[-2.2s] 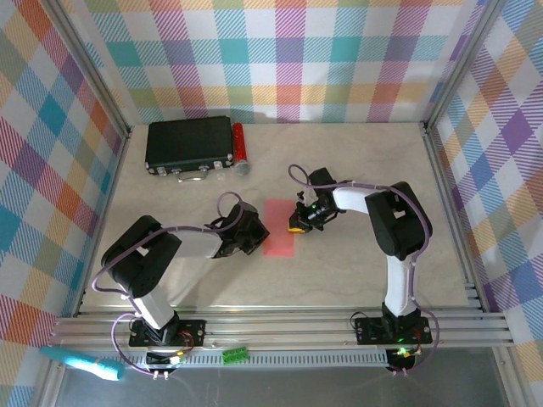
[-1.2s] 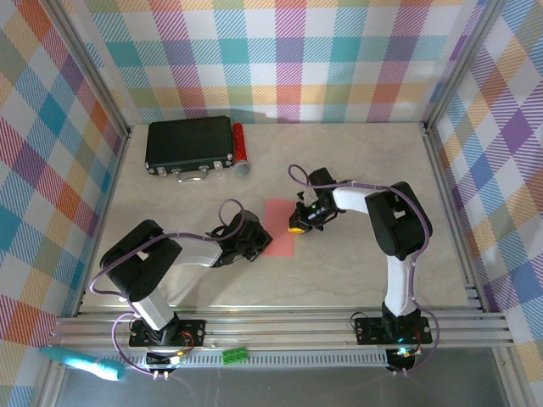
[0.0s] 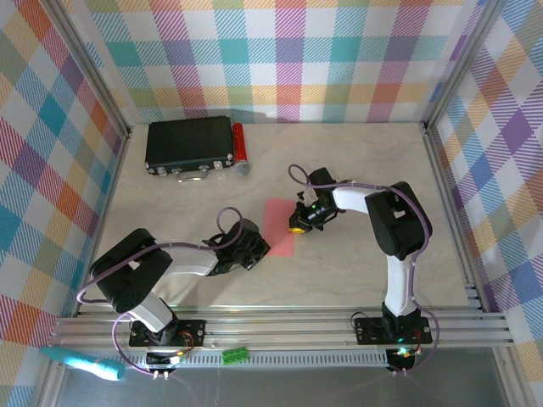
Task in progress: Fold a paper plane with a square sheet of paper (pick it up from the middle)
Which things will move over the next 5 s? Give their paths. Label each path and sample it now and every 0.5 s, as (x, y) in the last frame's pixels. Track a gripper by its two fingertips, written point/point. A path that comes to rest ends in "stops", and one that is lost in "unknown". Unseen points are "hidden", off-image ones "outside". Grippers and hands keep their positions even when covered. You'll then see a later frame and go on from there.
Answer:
robot's left gripper: (267, 248)/(267, 248) (249, 241)/(249, 241) (265, 228)/(268, 226) (266, 218)/(268, 217) stops
robot's right gripper: (291, 235)/(291, 235) (289, 231)/(289, 231) (290, 218)/(296, 220) (301, 241)/(309, 246) (291, 244)/(299, 250) (289, 248)/(295, 253) (286, 248)/(291, 252) (280, 242)/(287, 247) (278, 234)/(285, 238) (282, 239)/(287, 243) (288, 247)/(288, 247)

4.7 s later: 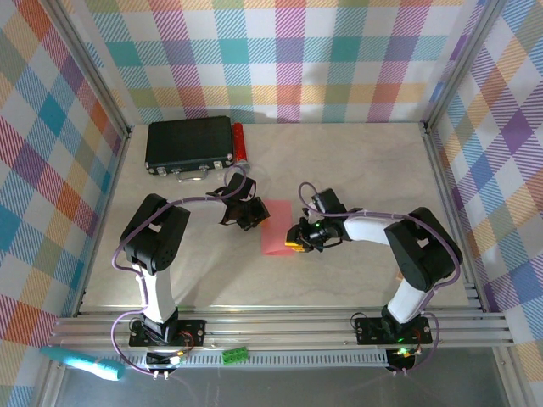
robot's right gripper: (285, 243)/(288, 246) (291, 253)/(292, 253) (289, 247)/(289, 247) (277, 237)/(277, 238) (275, 239)/(275, 239) (273, 239)/(273, 240) (272, 237)/(272, 237) stops

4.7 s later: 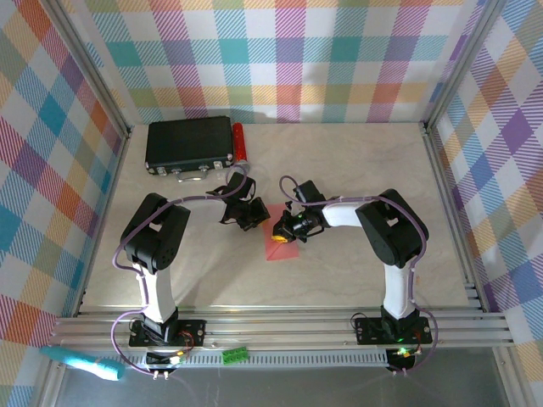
robot's left gripper: (266, 219)/(267, 218) (253, 207)/(257, 205) (255, 222)/(257, 221) (268, 233)/(268, 233) (266, 236)/(266, 236) (266, 235)/(266, 235) (270, 231)/(270, 231) (268, 235)/(268, 235) stops
robot's right gripper: (272, 238)/(273, 239) (267, 235)/(273, 239) (269, 236)/(272, 239) (272, 238)/(272, 239) (272, 238)/(272, 238) (276, 237)/(277, 237) (277, 237)/(277, 238) (277, 237)/(277, 237) (287, 228)/(288, 228) (291, 220)/(292, 220) (285, 224)/(285, 224)

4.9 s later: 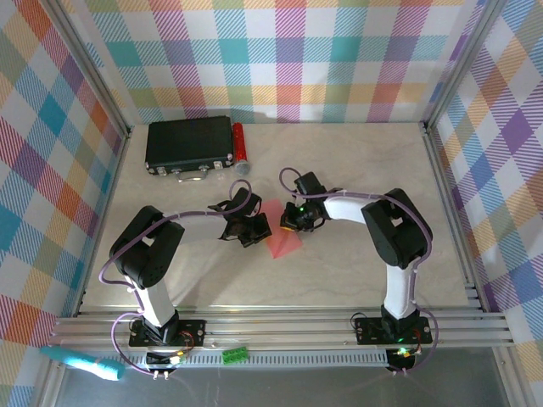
robot's left gripper: (268, 235)/(268, 235) (268, 235)/(268, 235) (268, 235)/(268, 235) (269, 234)/(269, 234) (272, 232)/(273, 232) (272, 232)/(272, 232) (271, 226)/(271, 226) (275, 238)/(275, 238) (275, 243)/(275, 243) (273, 244)/(273, 244) (260, 245)/(260, 245)
robot's right gripper: (282, 226)/(283, 226) (294, 221)/(295, 222) (278, 225)/(278, 225) (282, 234)/(283, 234) (285, 230)/(286, 230) (279, 239)/(279, 239) stops

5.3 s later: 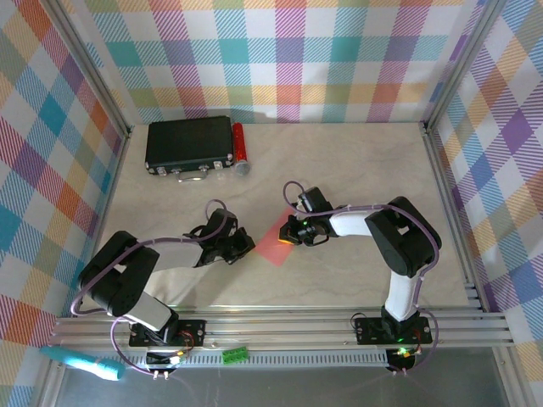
robot's left gripper: (252, 246)/(252, 246) (251, 237)/(252, 236) (268, 232)/(271, 231) (274, 232)/(276, 231) (276, 243)/(278, 242) (277, 243)/(278, 242) (277, 243)/(278, 242) (277, 243)/(278, 242) (277, 243)/(278, 242) (275, 243)/(277, 241) (255, 227)/(264, 219)
robot's right gripper: (281, 239)/(281, 240) (281, 234)/(282, 234) (294, 235)/(298, 236) (298, 235)/(303, 238) (297, 239)/(303, 244) (303, 243)/(309, 248) (300, 241)/(304, 245) (302, 243)/(305, 247) (300, 241)/(303, 244) (299, 241)/(301, 243) (299, 225)/(299, 226)

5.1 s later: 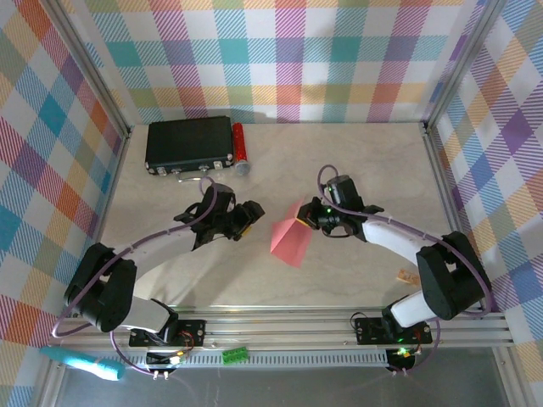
pink folded paper: (292, 232) (271, 200) (274, 203) (275, 205) (271, 212) (227, 210) (224, 220) (243, 231) (250, 233) (250, 233) (264, 233)
robot's left gripper: (250, 226)/(263, 214) (264, 221)/(275, 203) (270, 211)/(275, 198) (267, 207)/(270, 202) (264, 209)/(264, 209) (222, 206)/(223, 206) (219, 213)/(219, 213) (252, 229)/(259, 230) (237, 216)/(255, 212) (203, 241)/(227, 224) (213, 238)/(237, 222)
robot's right gripper: (297, 216)/(297, 217) (284, 193)/(284, 193) (289, 195)/(289, 196) (292, 199)/(292, 199) (294, 200)/(302, 207) (308, 209)/(320, 217) (318, 205)/(331, 214) (325, 206)/(337, 215) (297, 225)/(303, 228) (257, 234)/(258, 234) (265, 236)/(267, 236)

